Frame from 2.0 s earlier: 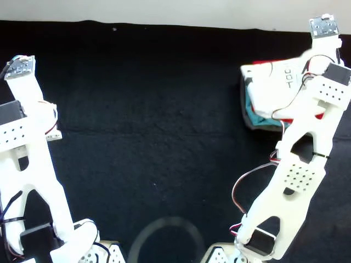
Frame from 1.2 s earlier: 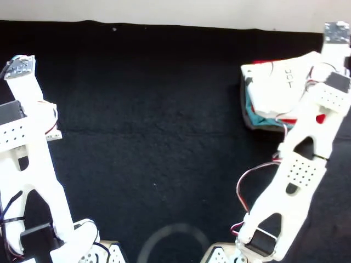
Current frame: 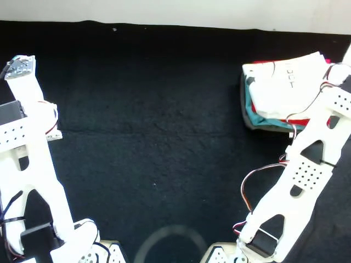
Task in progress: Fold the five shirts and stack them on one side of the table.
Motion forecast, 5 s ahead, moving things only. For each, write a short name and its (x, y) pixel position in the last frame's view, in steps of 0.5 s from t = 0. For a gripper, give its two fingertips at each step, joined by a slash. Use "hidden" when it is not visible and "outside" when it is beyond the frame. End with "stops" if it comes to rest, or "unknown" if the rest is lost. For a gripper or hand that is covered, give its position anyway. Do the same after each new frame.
blue shirt with white print: hidden hidden (3, 192) (3, 192) (26, 183) (64, 168) (102, 153) (100, 156) (100, 156) (109, 152) (133, 142)
left gripper: (39, 124)/(50, 122) (2, 135)/(13, 127) outside outside outside outside (116, 135)/(121, 138) (70, 134)/(91, 140) (19, 153)/(44, 149) outside outside
right gripper: (339, 83)/(328, 76) (341, 84)/(329, 76) (335, 86)/(319, 80) (279, 142)/(262, 141) (267, 162)/(251, 161) (257, 173)/(242, 173) (247, 184)/(234, 185) (241, 174)/(226, 176) (201, 157)/(186, 165) (162, 147)/(151, 158) (179, 131)/(171, 138)

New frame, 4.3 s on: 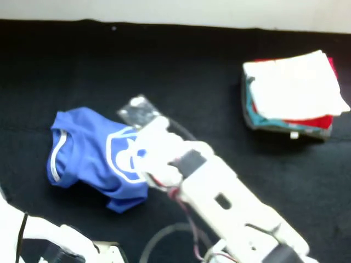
blue shirt with white print: (100, 156) (124, 146) (148, 135) (169, 128) (176, 130) (176, 131) (173, 131) (168, 131) (161, 131) (151, 131) (140, 131)
left gripper: outside outside outside (45, 177)/(70, 176) (94, 159)/(117, 162) (120, 162)/(135, 164) (124, 163)/(130, 165) (118, 163)/(123, 165) (106, 162)/(110, 164) (86, 161)/(90, 161) (65, 160)/(70, 159)
right gripper: (155, 154)/(144, 167) (172, 137)/(163, 146) (189, 121)/(182, 125) (208, 108)/(203, 109) (231, 107)/(221, 108) (242, 102)/(225, 104) (235, 105)/(218, 107) (216, 111)/(199, 116) (198, 116)/(184, 121) (184, 118)/(174, 122) (170, 120)/(165, 123)

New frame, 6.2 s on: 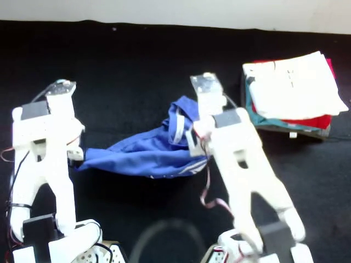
blue shirt with white print: (159, 146) (158, 149) (156, 153) (155, 155) (154, 153) (148, 144) (142, 135) (148, 141) (160, 131) (162, 141) (171, 148)
left gripper: (76, 164)/(81, 164) (78, 173)/(83, 173) (81, 182)/(85, 182) (82, 189)/(87, 189) (82, 186)/(86, 186) (77, 164)/(81, 164) (65, 126)/(70, 126) (73, 153)/(78, 153) (65, 136)/(70, 136) (77, 174)/(81, 175) (89, 184)/(94, 185)
right gripper: (211, 137)/(195, 144) (182, 142)/(170, 149) (154, 148)/(144, 154) (134, 151)/(127, 156) (147, 138)/(143, 141) (160, 110)/(155, 112) (175, 98)/(170, 100) (187, 106)/(183, 108) (227, 97)/(222, 98) (234, 127)/(229, 128) (246, 172)/(240, 173)

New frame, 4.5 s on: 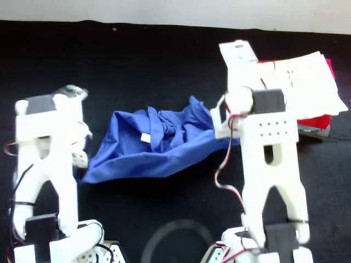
blue shirt with white print: (162, 141) (171, 148) (170, 154) (169, 157) (168, 158) (165, 157) stops
left gripper: (77, 174)/(81, 175) (89, 184)/(94, 185) (90, 169)/(104, 175) (89, 161)/(108, 168) (78, 157)/(96, 161) (61, 151)/(78, 155) (48, 155)/(64, 161) (58, 176)/(75, 176) (63, 181)/(76, 181) (64, 184)/(75, 184) (64, 185)/(73, 185)
right gripper: (234, 127)/(229, 128) (246, 172)/(240, 173) (249, 186)/(244, 186) (256, 188)/(246, 188) (257, 174)/(241, 174) (246, 169)/(230, 170) (237, 172)/(221, 175) (235, 185)/(220, 189) (236, 187)/(222, 191) (236, 187)/(222, 191) (231, 187)/(220, 190)

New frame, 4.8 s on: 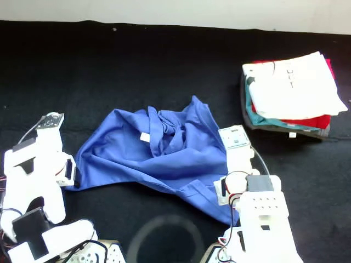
blue shirt with white print: (163, 157) (161, 158) (156, 144) (156, 141) (156, 141) (156, 142) (156, 142) (156, 143) (158, 146) stops
left gripper: (65, 186)/(77, 186) (63, 182)/(68, 183) (52, 174)/(56, 174) stops
right gripper: (236, 187)/(222, 191) (222, 188)/(217, 190) (213, 141)/(208, 143) (215, 128)/(207, 129) (219, 149)/(205, 152) (216, 163)/(209, 165) (216, 162)/(207, 164) (215, 170)/(209, 172) (218, 190)/(213, 191) (218, 191)/(207, 196) (210, 196)/(203, 200)

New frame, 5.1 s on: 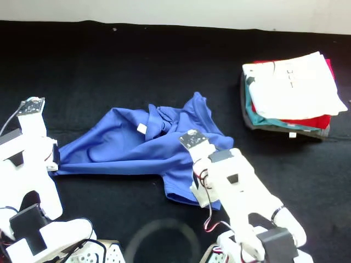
blue shirt with white print: (159, 147) (158, 146) (157, 146) (155, 134) (160, 117) (163, 114) (181, 121) (185, 124) (186, 123) (186, 122) (186, 133)
left gripper: (52, 172)/(56, 172) (52, 172)/(56, 172) (56, 173)/(60, 173) (51, 154)/(56, 153) (36, 113)/(42, 112) (11, 103)/(18, 102) (17, 115)/(24, 114) (5, 117)/(13, 117) (4, 114)/(12, 114) stops
right gripper: (208, 198)/(202, 201) (216, 188)/(211, 191) (220, 176)/(216, 178) (238, 136)/(232, 137) (269, 87)/(259, 88) (299, 70)/(283, 75) (327, 78)/(309, 81) (346, 85)/(328, 84) (348, 79)/(332, 79) (350, 74)/(336, 73) (350, 90)/(341, 88)

